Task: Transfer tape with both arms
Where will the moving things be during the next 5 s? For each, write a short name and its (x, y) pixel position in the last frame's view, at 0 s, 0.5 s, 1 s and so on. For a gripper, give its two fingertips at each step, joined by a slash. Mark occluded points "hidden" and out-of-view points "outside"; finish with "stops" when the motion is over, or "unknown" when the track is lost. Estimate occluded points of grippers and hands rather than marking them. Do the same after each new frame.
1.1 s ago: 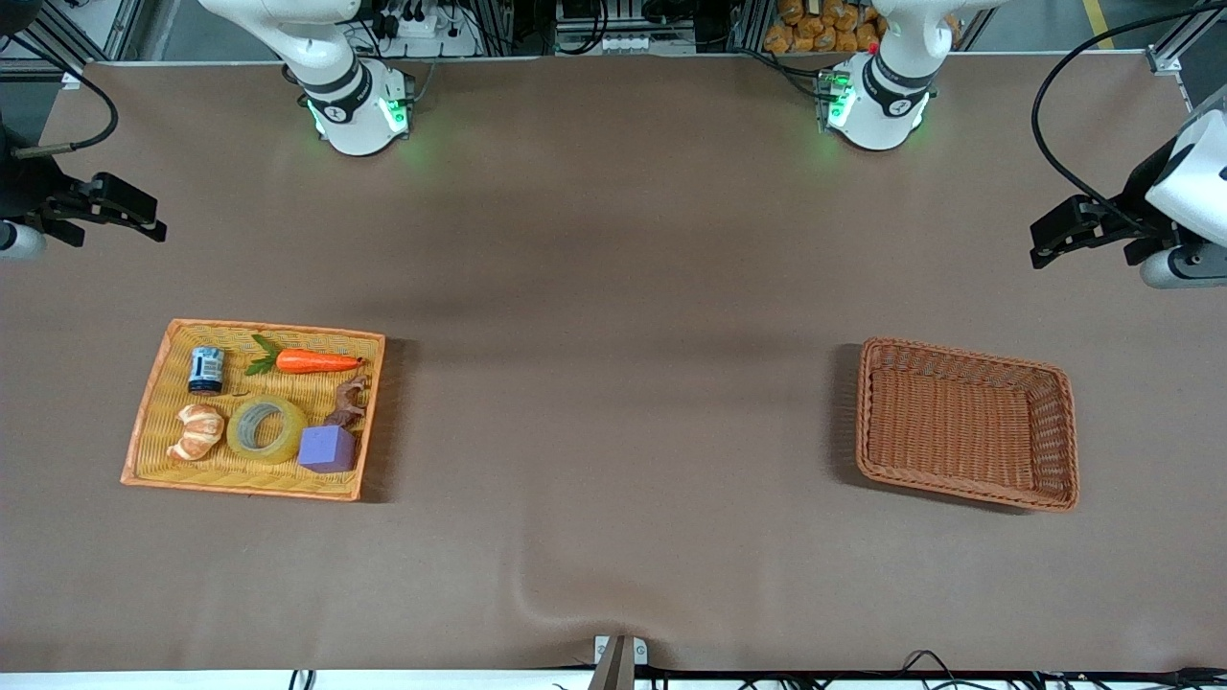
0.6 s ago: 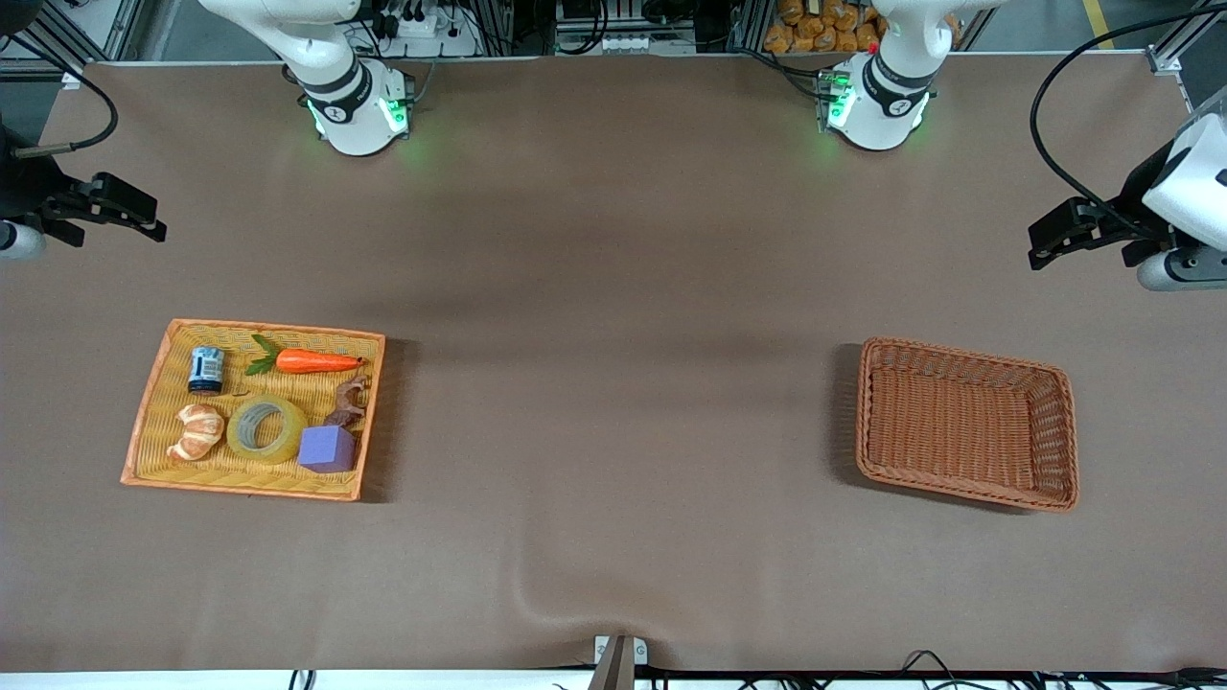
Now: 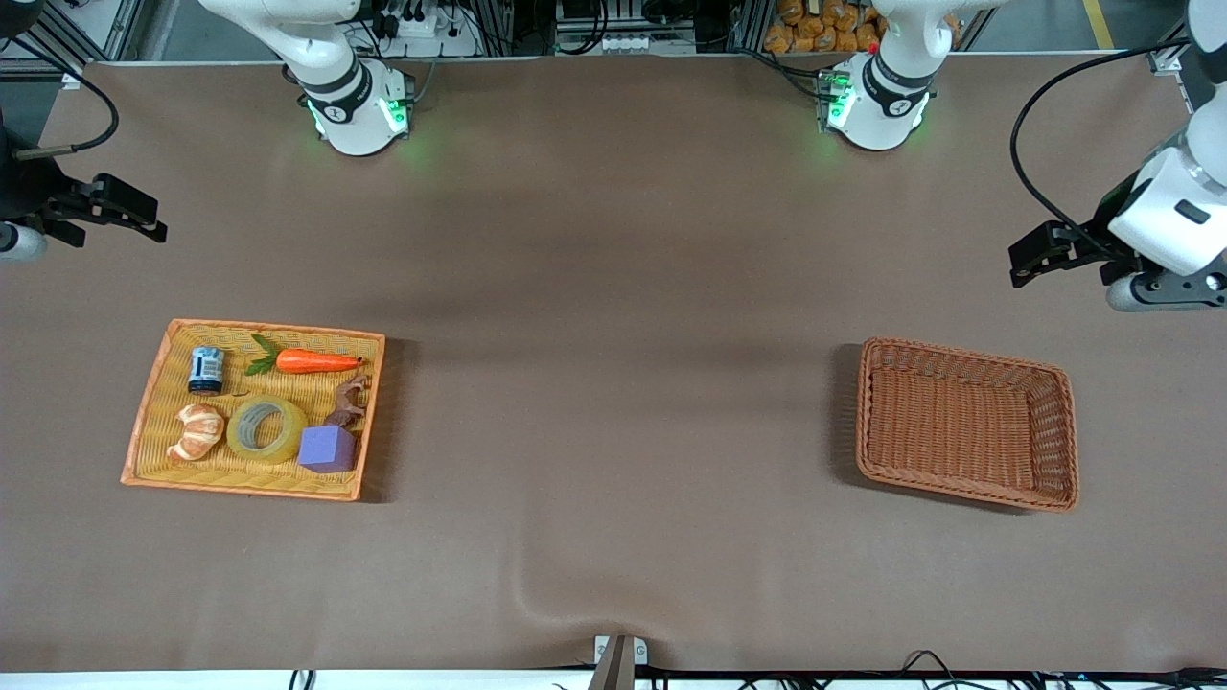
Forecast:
yellow tape roll: (267, 429) (267, 429) (267, 429) (267, 429) (267, 429) (267, 429) (267, 429) (252, 416) (302, 393) (476, 385) (610, 385)
robot's right gripper: (87, 240)/(163, 235) (92, 248)/(167, 243) (122, 284)/(191, 280) (214, 399)/(268, 397) (250, 411)/(301, 405) (255, 418)/(304, 402) (274, 418)/(307, 407) (258, 417)/(270, 413) (304, 385)/(318, 380) (500, 376)/(514, 375) (632, 381)/(644, 382)

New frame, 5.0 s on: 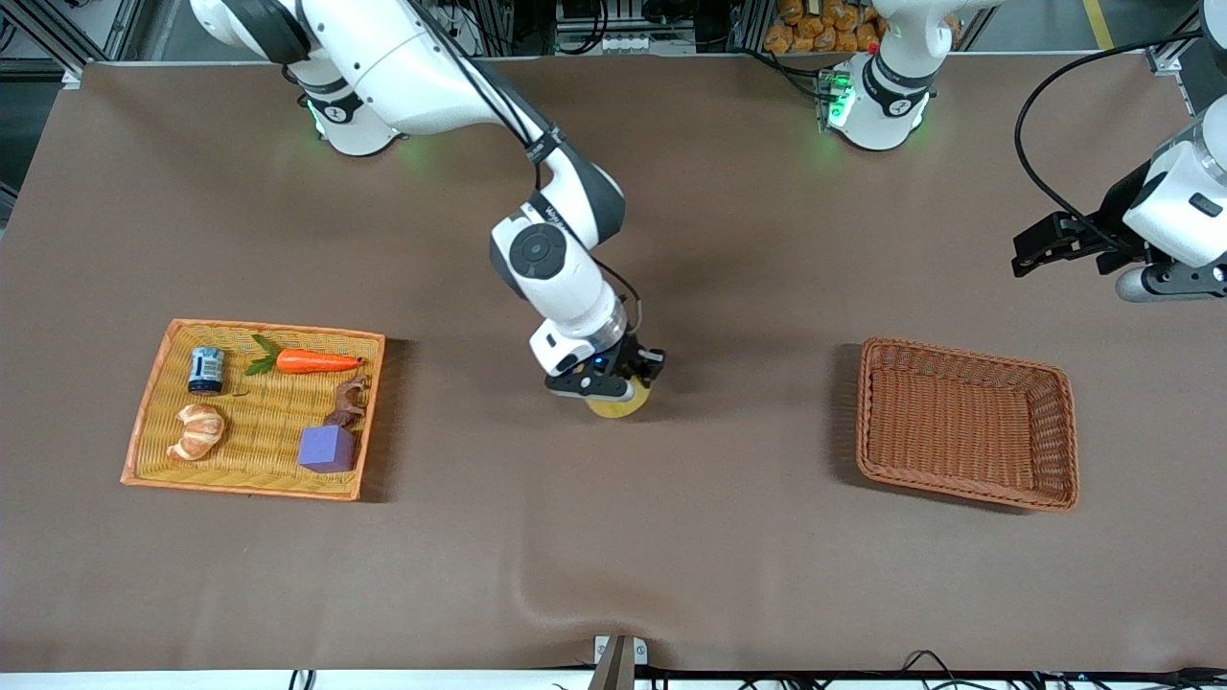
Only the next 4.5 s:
yellow tape roll: (615, 385) (648, 402) (648, 402) (649, 402) (651, 402) (653, 402) (713, 406) (854, 415) (917, 417) (913, 417)
robot's left gripper: (1019, 270)/(1096, 267) (1008, 275)/(1083, 273) (897, 299)/(967, 306) (707, 339)/(768, 341) (653, 389)/(707, 394) (653, 395)/(696, 400) (693, 420)/(705, 420) (875, 414)/(889, 410) (957, 405)/(969, 399) (928, 416)/(955, 405)
robot's right gripper: (635, 381)/(647, 382) (564, 413)/(610, 420) (369, 412)/(426, 411) (187, 359)/(248, 351) (90, 276)/(165, 269) (61, 227)/(140, 225) (64, 228)/(142, 226) stops

